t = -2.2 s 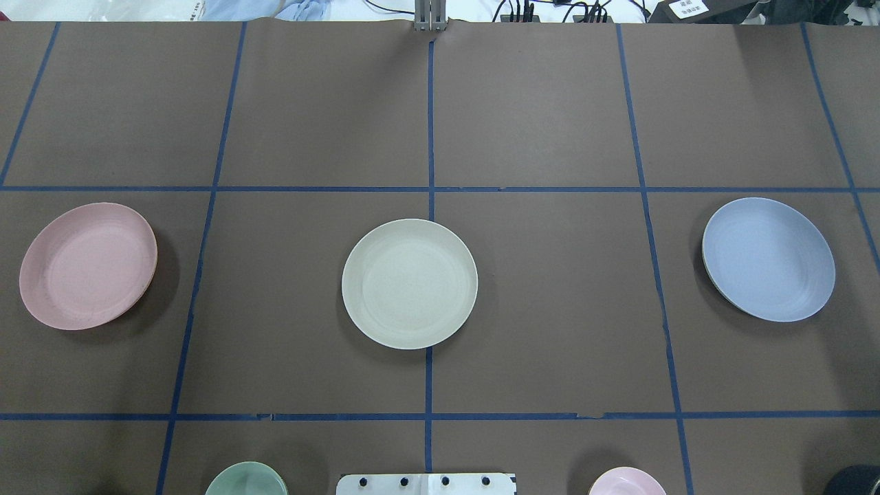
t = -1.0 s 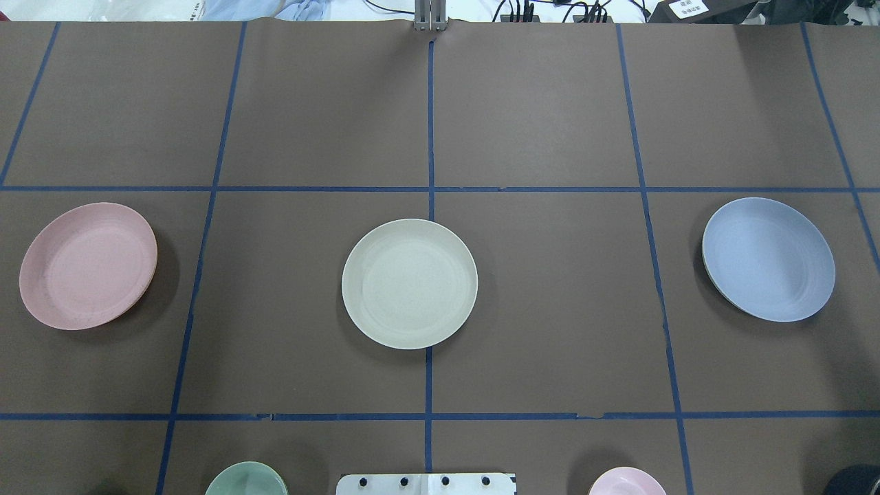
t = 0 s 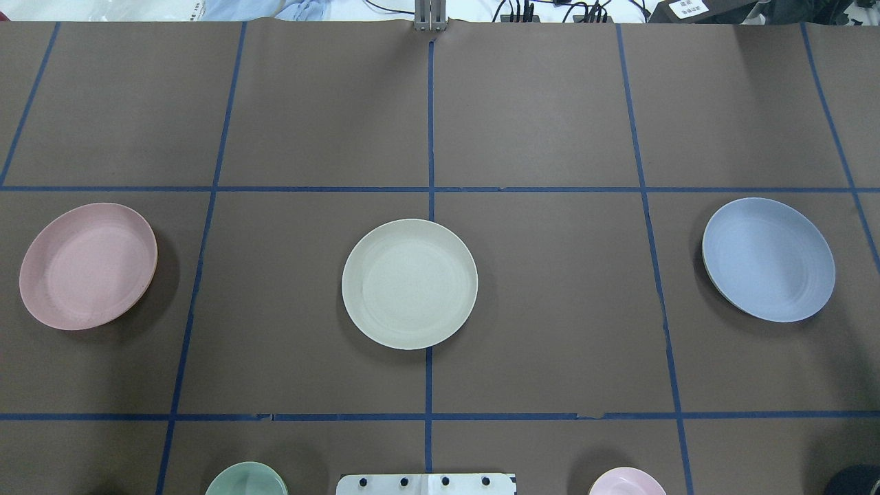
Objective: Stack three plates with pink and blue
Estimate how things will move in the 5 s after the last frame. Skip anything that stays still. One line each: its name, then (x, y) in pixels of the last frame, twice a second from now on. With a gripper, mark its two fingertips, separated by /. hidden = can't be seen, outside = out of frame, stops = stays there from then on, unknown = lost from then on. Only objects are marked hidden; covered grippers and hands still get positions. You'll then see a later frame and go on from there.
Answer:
pink plate: (88, 265) (88, 265) (90, 266) (91, 267) (106, 264) (161, 245) (238, 236) (350, 258) (399, 282) (413, 286) (410, 283)
robot's left gripper: outside outside outside/(32, 251) (22, 252)/(56, 261) (47, 256)/(51, 257) (81, 244)/(83, 245) (170, 203)/(172, 203) (298, 246)/(301, 246) (348, 273)/(350, 273) (319, 240)/(348, 243) (189, 171)/(235, 194)
robot's right gripper: outside outside outside outside outside outside outside outside outside outside (852, 206)/outside

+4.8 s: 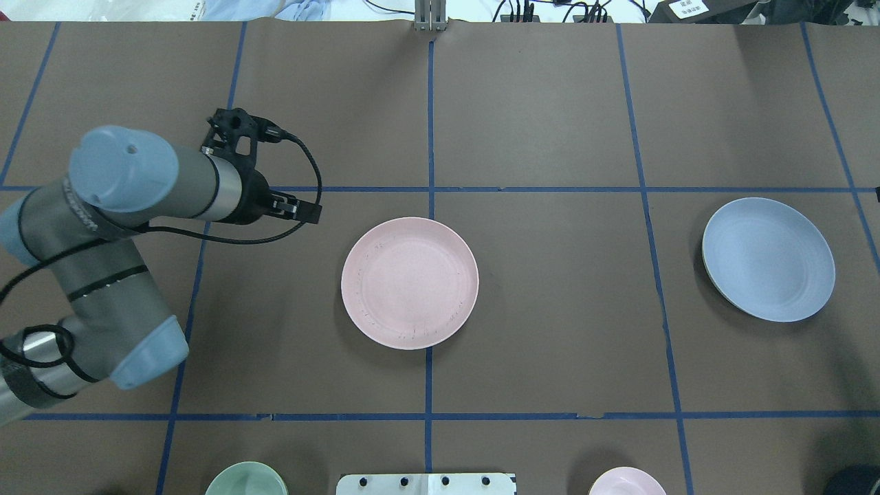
blue plate: (769, 258) (769, 258) (769, 258) (769, 258) (744, 245) (699, 219) (625, 191) (489, 189) (424, 241) (415, 266) (410, 280)
robot's left gripper: (264, 200)/(308, 213) (97, 153)/(142, 185) outside/(37, 184) outside/(28, 188) stops
robot's right gripper: (876, 197)/outside (825, 223)/(875, 222) (812, 253)/(855, 252) (812, 264)/(852, 264) (815, 265)/(830, 264) (798, 250)/(800, 250) (693, 175)/(695, 175) (545, 183)/(547, 183) (487, 241)/(489, 242) (469, 267)/(471, 267) (471, 270)/(494, 272)

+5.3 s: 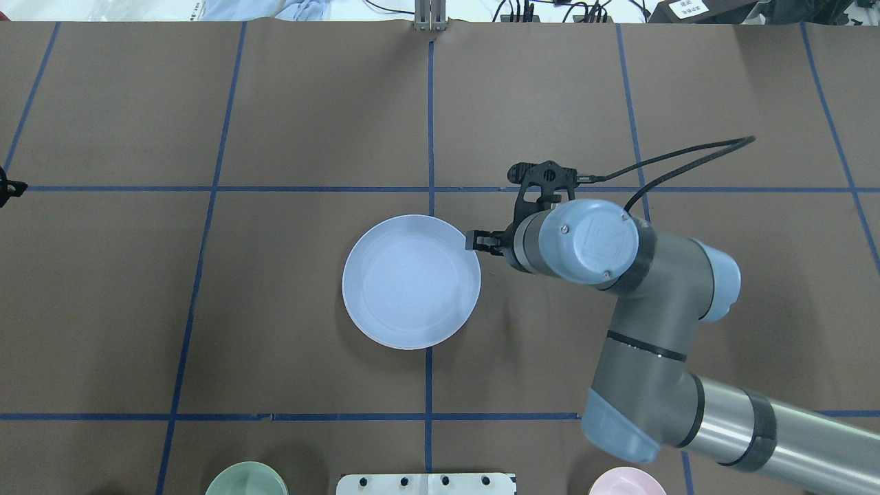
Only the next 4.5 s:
robot's left gripper: outside/(18, 192) outside outside outside outside outside outside stops
robot's right gripper: (483, 242)/(529, 247) (580, 159)/(636, 155) (772, 138)/(826, 122) outside outside stops

